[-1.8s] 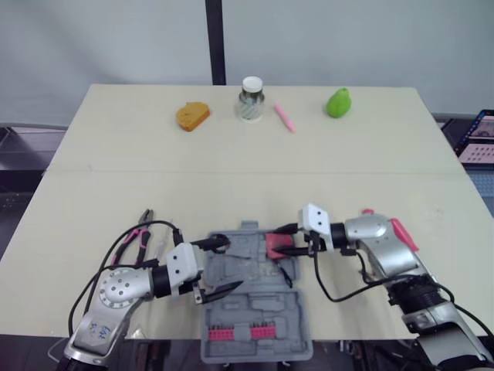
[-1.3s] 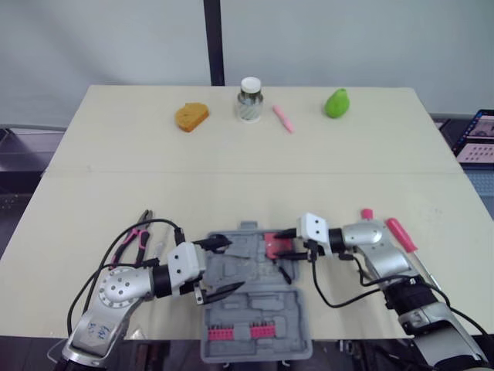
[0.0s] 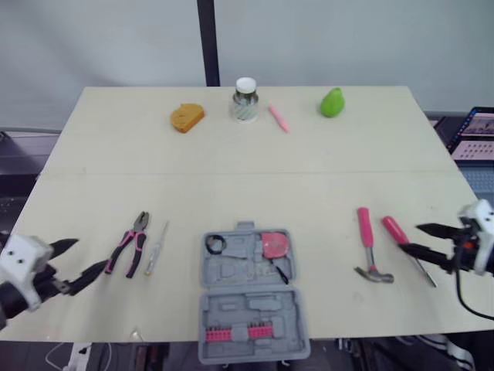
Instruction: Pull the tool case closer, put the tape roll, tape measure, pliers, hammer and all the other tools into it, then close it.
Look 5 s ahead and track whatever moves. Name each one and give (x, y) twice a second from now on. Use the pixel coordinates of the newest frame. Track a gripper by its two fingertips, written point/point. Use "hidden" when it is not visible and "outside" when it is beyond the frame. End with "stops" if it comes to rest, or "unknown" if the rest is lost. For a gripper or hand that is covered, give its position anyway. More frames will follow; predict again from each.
pink tape measure: (275, 245) (269, 245) (265, 245) (276, 245) (275, 245) stops
black tape roll: (215, 244) (210, 247) (205, 248) (216, 244) (215, 244) stops
pink and black pliers: (131, 245) (124, 250) (118, 253) (131, 244) (131, 245) (131, 245) (131, 245) (131, 245) (131, 245) (128, 245) (126, 237)
clear tester screwdriver: (156, 250) (150, 254) (145, 257) (156, 250) (155, 250) stops
left gripper: (79, 240)/(109, 260) (30, 246)/(66, 264) (42, 245)/(78, 261) (101, 246)/(137, 254) (110, 235)/(140, 243) (117, 228)/(144, 235) (118, 231)/(146, 238) (119, 234)/(148, 240) (120, 237)/(148, 241) (119, 237)/(140, 235) (119, 230)/(139, 230)
right gripper: (415, 226)/(397, 245) (455, 239)/(431, 250) (387, 199)/(370, 221) (279, 193)/(276, 230) (273, 192)/(270, 228) (268, 190)/(265, 226) (267, 190)/(265, 226) (266, 190)/(264, 226) (266, 190)/(263, 226) (265, 189)/(262, 225) (260, 186)/(258, 223)

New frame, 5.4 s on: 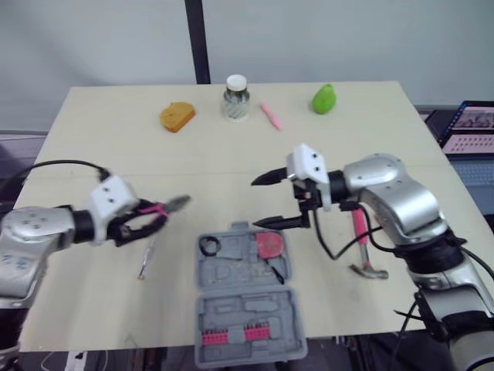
pink and black pliers: (151, 216) (193, 226) (211, 230) (213, 230) (214, 230) (218, 233) (227, 240) (235, 251) (240, 267) (235, 269) (233, 269)
left gripper: (154, 202)/(167, 217) (197, 211)/(205, 230) (215, 216)/(222, 236) (217, 217)/(224, 236) (218, 217)/(225, 236) (209, 221)/(217, 244) (185, 232)/(195, 265) (166, 249)/(177, 291) (155, 276)/(164, 322) (155, 276)/(165, 321) (156, 273)/(167, 318)
right gripper: (251, 184)/(252, 223) (237, 201)/(239, 234) (231, 211)/(233, 237) (231, 217)/(233, 233) (231, 221)/(232, 231) (236, 223)/(237, 233) (248, 229)/(249, 240) (256, 240)/(257, 252) (259, 258)/(260, 270) (253, 261)/(255, 272) (251, 262)/(252, 272)

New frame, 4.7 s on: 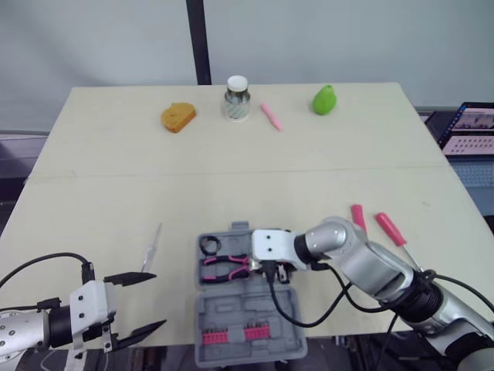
left gripper: (157, 275)/(167, 320) (156, 272)/(167, 316) (157, 271)/(168, 315) (156, 266)/(168, 309) (156, 265)/(167, 307) (155, 266)/(167, 307) (155, 267)/(167, 308) (156, 266)/(168, 307) (158, 263)/(170, 303) (151, 249)/(167, 284) (81, 247)/(109, 269)
right gripper: (252, 261)/(254, 271) (249, 262)/(251, 272) (251, 250)/(252, 278) (234, 252)/(236, 262) (228, 254)/(229, 257) (228, 257)/(229, 260) (228, 259)/(229, 262) (228, 260)/(229, 263) (228, 261)/(230, 264) (251, 250)/(251, 254) (377, 235)/(365, 245)

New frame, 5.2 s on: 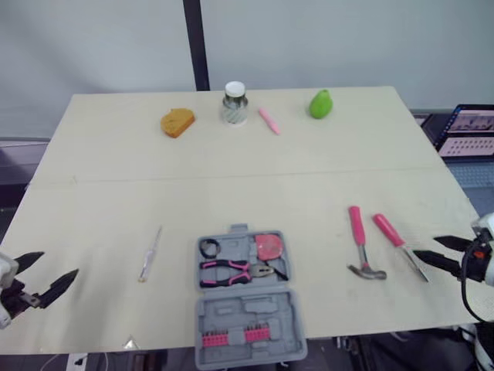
grey tool case: (247, 301) (246, 301) (247, 301) (247, 300) (248, 300) (248, 290) (248, 281) (249, 271) (248, 268) stops
pink tape measure: (269, 247) (267, 247) (268, 247) (269, 247) (269, 247) (271, 240) (272, 234) (273, 227) (273, 224) stops
black tape roll: (209, 249) (208, 250) (208, 249) (209, 249) (210, 248) (212, 240) (215, 233) (217, 225) (217, 222) stops
pink and black pliers: (233, 274) (232, 274) (232, 273) (233, 273) (234, 273) (235, 264) (236, 256) (238, 247) (238, 244) stops
left gripper: (45, 253)/(79, 270) (29, 257)/(64, 273) (82, 269)/(106, 281) (135, 282)/(147, 289) (188, 295)/(189, 298) (195, 284)/(196, 286) (202, 273)/(203, 275) (208, 262)/(210, 264) (208, 259)/(210, 261) stops
right gripper: (433, 238)/(413, 251) (448, 240)/(425, 250) (401, 255)/(385, 263) (354, 269)/(346, 275) (307, 284)/(307, 287) (300, 277)/(300, 279) (293, 269)/(293, 271) (286, 261)/(286, 264) (285, 258)/(285, 260) stops

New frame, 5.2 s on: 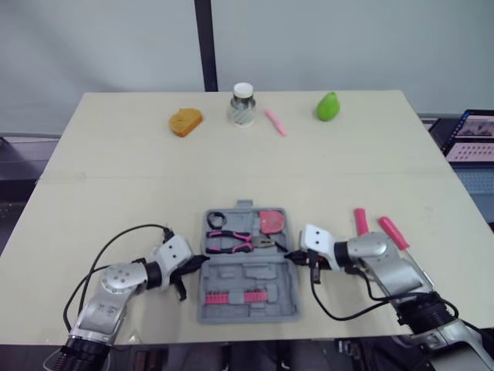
black tape roll: (216, 220) (215, 221) (212, 222) (209, 223) (207, 224) (208, 223) (211, 222) stops
clear tester screwdriver: (157, 250) (155, 252) (152, 254) (149, 257) (146, 259) (147, 259) (151, 256) (150, 256) (150, 257) (151, 255) (146, 254)
left gripper: (208, 257)/(210, 259) (194, 257)/(196, 259) (137, 257)/(150, 263) (79, 257)/(103, 268) (58, 253)/(90, 268) (94, 247)/(126, 260) (123, 246)/(156, 255) (133, 250)/(165, 255) (135, 249)/(166, 252) (138, 247)/(165, 251) (145, 250)/(153, 251)
right gripper: (284, 255)/(284, 257) (296, 256)/(296, 258) (357, 248)/(348, 254) (418, 241)/(401, 250) (429, 222)/(409, 238) (349, 199)/(340, 228) (283, 197)/(284, 234) (275, 200)/(278, 238) stops

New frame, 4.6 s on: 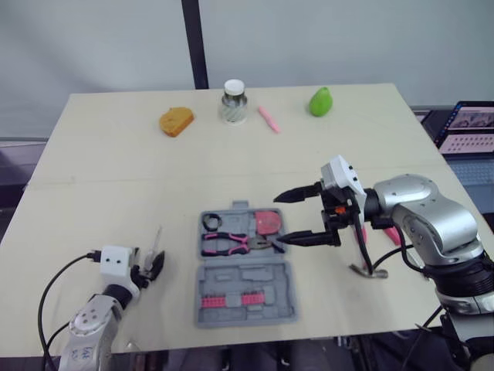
clear tester screwdriver: (151, 255) (144, 254) (148, 255) (163, 254) (193, 259) (218, 261) (234, 264) (241, 265) (244, 266) stops
left gripper: (139, 247)/(164, 250) (147, 250)/(151, 251) (150, 250)/(154, 252) (164, 251)/(168, 256) (191, 255)/(194, 261) (216, 258)/(219, 263) (233, 262)/(236, 266) (241, 264)/(243, 267) (244, 265)/(245, 269) stops
right gripper: (273, 200)/(276, 239) (272, 199)/(276, 239) (281, 197)/(284, 236) (303, 205)/(305, 244) (312, 226)/(313, 266) (315, 232)/(317, 272) (318, 234)/(319, 274) (320, 233)/(320, 273) stops

